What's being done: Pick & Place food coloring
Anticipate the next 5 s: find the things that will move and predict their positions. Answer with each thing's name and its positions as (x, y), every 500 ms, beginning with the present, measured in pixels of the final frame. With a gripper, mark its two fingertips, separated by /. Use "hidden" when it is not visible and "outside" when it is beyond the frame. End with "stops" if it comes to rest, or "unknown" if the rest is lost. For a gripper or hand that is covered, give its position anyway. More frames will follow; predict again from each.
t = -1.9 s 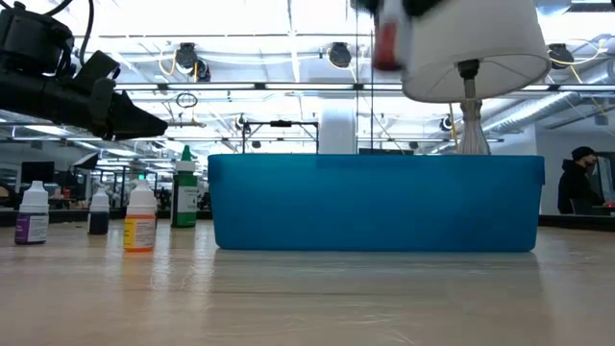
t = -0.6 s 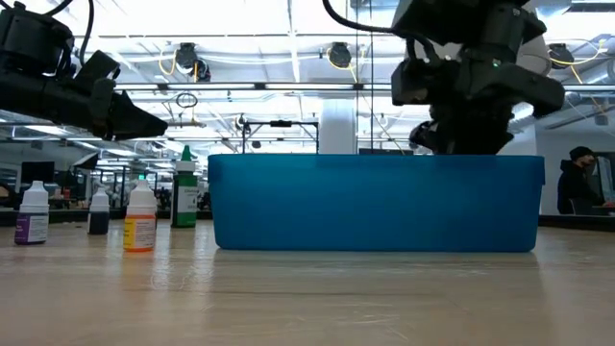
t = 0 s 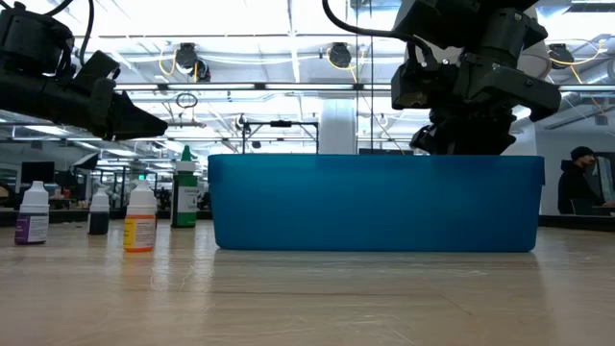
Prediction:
robot's right gripper: (441, 185)/(434, 186) (426, 141)/(418, 145) outside outside outside outside outside outside outside outside (386, 27)/(380, 31)

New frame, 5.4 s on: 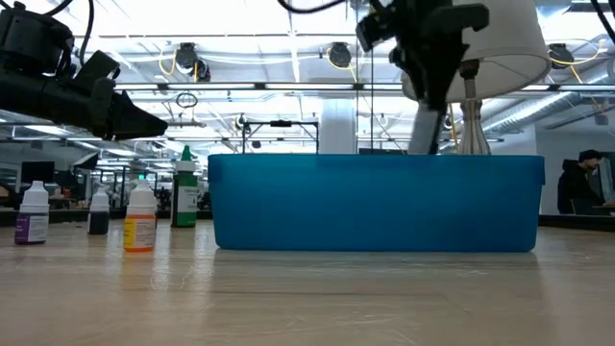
black food coloring bottle: (426, 126) (447, 146) (446, 144) (422, 128) (419, 133) (423, 150) (427, 168) (430, 182) stops
blue plastic bin: (376, 202) (386, 178) (389, 184) (383, 202) stops
robot's right gripper: (437, 101)/(429, 100) (450, 121)/(442, 119) (449, 120)/(441, 119) (434, 106)/(427, 106) (430, 108)/(423, 108) (432, 124)/(425, 124) (440, 132)/(432, 131) (444, 151)/(436, 150) (440, 161)/(429, 159) (439, 129)/(430, 129) (411, 78)/(412, 77)

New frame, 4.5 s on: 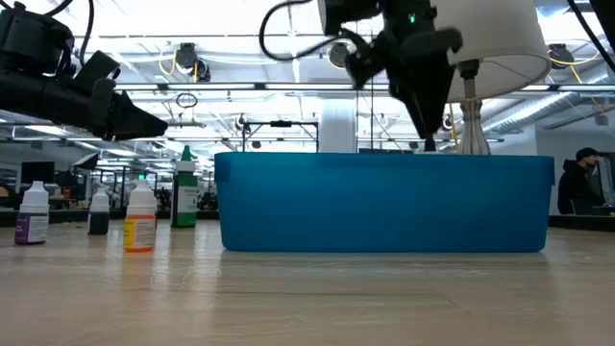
robot's right gripper: (439, 129)/(430, 129) (411, 78)/(412, 77) (403, 95)/(406, 95) (405, 140)/(408, 139) (426, 178)/(433, 177) (428, 178)/(436, 176) (420, 191)/(427, 189) (421, 189)/(428, 187) (423, 189)/(428, 188) (422, 189)/(423, 188) (419, 153)/(420, 153)

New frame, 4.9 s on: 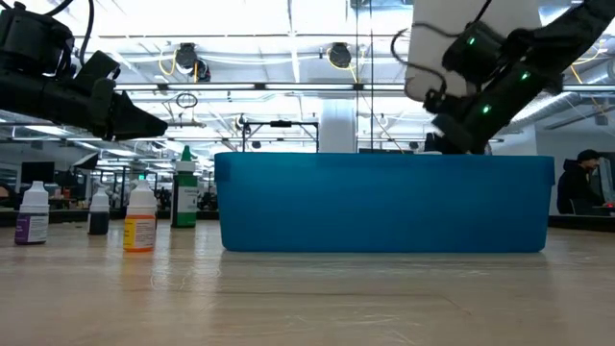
robot's right gripper: (417, 162)/(419, 161) (409, 110)/(410, 111) (346, 57)/(346, 58) (301, 141)/(301, 142) (313, 177)/(313, 178) (320, 190)/(321, 191) (313, 170)/(315, 176) (338, 90)/(339, 96) (374, 126)/(381, 127) (389, 171)/(395, 170) (389, 196)/(394, 192)

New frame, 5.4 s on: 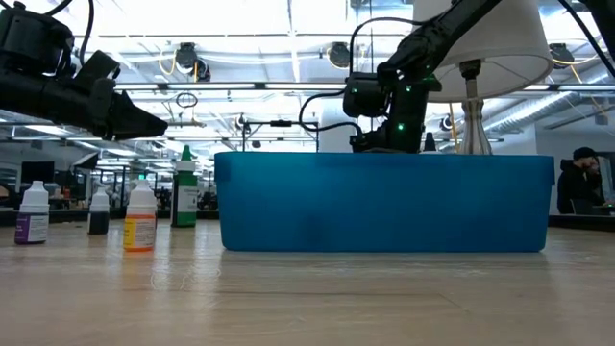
robot's right gripper: (389, 195)/(395, 192) (389, 194)/(393, 193) (388, 192)/(388, 191) (377, 133)/(378, 133) (385, 113)/(385, 115) (411, 143)/(410, 143) (412, 184)/(411, 183) (409, 193)/(406, 192) (404, 170)/(402, 171) (351, 102)/(353, 103) (350, 131)/(359, 131)

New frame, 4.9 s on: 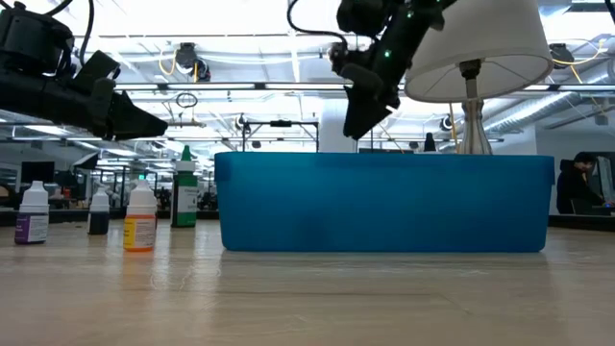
blue food coloring bottle: hidden hidden hidden hidden (334, 77) (362, 143) (362, 180) stops
robot's right gripper: (348, 124)/(356, 125) (349, 155)/(358, 154) (351, 173)/(358, 171) (342, 158)/(344, 157) (335, 56)/(336, 62) (358, 117)/(358, 120) (364, 157)/(364, 158) (356, 158)/(358, 161) (353, 89)/(357, 104) outside (486, 9)/(469, 35)

